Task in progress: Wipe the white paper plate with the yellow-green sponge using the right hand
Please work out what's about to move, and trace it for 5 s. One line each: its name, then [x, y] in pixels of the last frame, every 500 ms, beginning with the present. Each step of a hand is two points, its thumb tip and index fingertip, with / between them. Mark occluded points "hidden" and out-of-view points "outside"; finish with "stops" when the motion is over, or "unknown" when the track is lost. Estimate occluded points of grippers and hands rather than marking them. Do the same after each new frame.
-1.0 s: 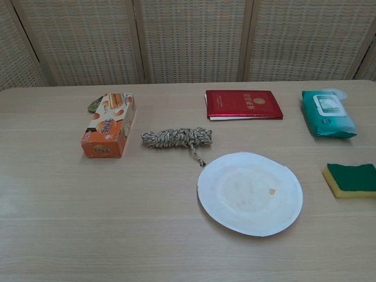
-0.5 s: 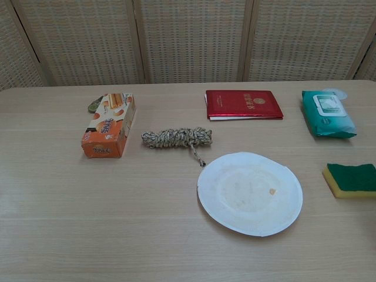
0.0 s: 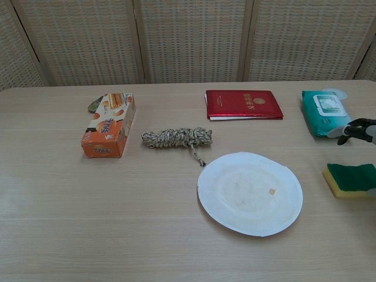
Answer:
yellow-green sponge: [354, 181] [354, 181] [354, 182] [337, 163] [306, 162] [286, 174] [283, 178] [281, 183] [269, 178] [252, 173] [244, 179]
right robot hand: [368, 193]/[328, 135] [371, 194]/[335, 149] [363, 196]/[341, 164] [339, 176]/[323, 146] [312, 176]/[290, 149] [295, 182]/[270, 160] [292, 185]/[267, 164] [288, 189]/[267, 169] [277, 185]/[254, 165] [258, 184]/[236, 160] [246, 192]/[230, 164]

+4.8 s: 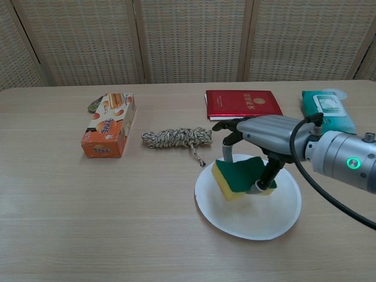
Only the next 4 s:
yellow-green sponge: [244, 178] [244, 182] [245, 186] [253, 194] [252, 187] [259, 161] [291, 144] [311, 141] [301, 140]
white paper plate: [248, 197] [248, 197] [249, 197] [254, 198] [258, 199] stops
right robot hand: [247, 192]/[229, 163] [245, 193]/[231, 165] [245, 196]/[235, 168] [252, 204]/[243, 178] [251, 199]/[242, 171] [257, 173]/[248, 145] [294, 155]/[281, 130] [322, 147]/[302, 111] [317, 140]/[296, 85]

